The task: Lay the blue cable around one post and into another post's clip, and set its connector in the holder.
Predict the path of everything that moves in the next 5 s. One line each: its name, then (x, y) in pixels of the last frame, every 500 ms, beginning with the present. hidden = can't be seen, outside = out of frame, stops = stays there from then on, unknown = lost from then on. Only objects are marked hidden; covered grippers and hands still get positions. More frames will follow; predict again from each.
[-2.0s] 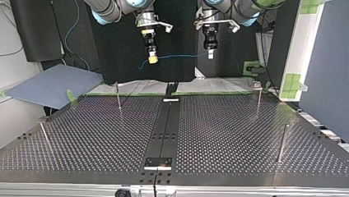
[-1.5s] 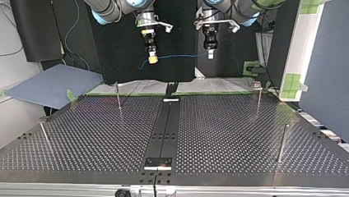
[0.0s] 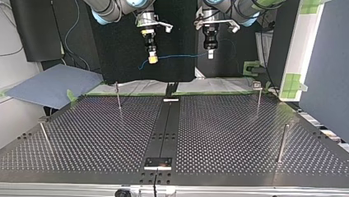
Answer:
blue cable: (194, 56) (194, 55) (194, 54) (194, 48) (195, 49) (197, 50) (198, 54) (202, 57) (207, 62) (213, 71) (220, 79)
robot's left gripper: (210, 57) (210, 57) (210, 57) (205, 49) (208, 49) (210, 50) (213, 53) (217, 57) (229, 62) (238, 72) (257, 81)
robot's right gripper: (153, 60) (153, 56) (153, 55) (153, 55) (154, 54) (150, 59) (149, 65) (148, 64) (141, 69) (141, 72) (142, 74)

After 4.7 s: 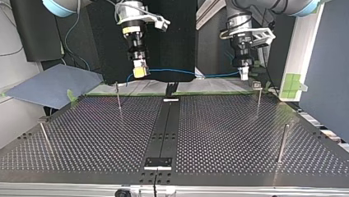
blue cable: (216, 76) (223, 81) (230, 86) (237, 94) (243, 100) (249, 106) (256, 114) (260, 120) (262, 124) (265, 128) (265, 132)
robot's left gripper: (244, 78) (264, 83) (271, 91) (280, 101) (297, 111) (309, 120) (319, 129) (331, 135) (336, 138) (327, 140) (328, 147)
robot's right gripper: (141, 73) (144, 76) (150, 77) (155, 82) (158, 89) (160, 93) (169, 100) (184, 105) (188, 113) (190, 117) (198, 122)

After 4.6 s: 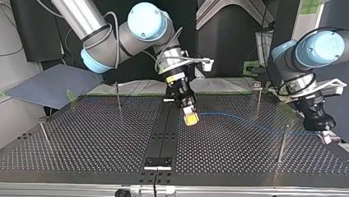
blue cable: (265, 129) (265, 133) (265, 136) (266, 137) (265, 138) (263, 139) (261, 138) (257, 136) (251, 133) (244, 130) (237, 125)
robot's left gripper: (326, 141) (328, 147) (320, 147) (321, 149) (310, 147) (303, 147) (302, 144) (301, 141) (298, 140) (296, 140) (291, 138)
robot's right gripper: (192, 118) (198, 124) (197, 129) (205, 130) (201, 131) (200, 129) (199, 126) (191, 121) (186, 115) (178, 107) (169, 100)

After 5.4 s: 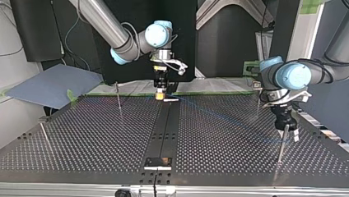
blue cable: (232, 121) (224, 116) (217, 110) (212, 102) (209, 98) (204, 103) (200, 106) (196, 108) (195, 108) (196, 109) (198, 110)
robot's right gripper: (160, 95) (147, 89) (140, 74) (131, 61) (123, 49) (114, 53) (103, 66) (94, 67) (95, 68) (93, 76) (99, 78)

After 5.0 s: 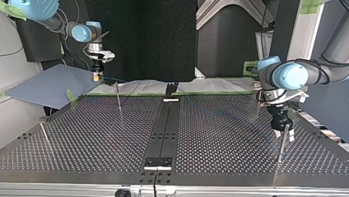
robot's left gripper: (285, 138) (284, 137) (281, 132) (288, 117) (290, 101) (308, 110) (324, 119) (325, 122) (309, 112) (300, 101) (289, 93)

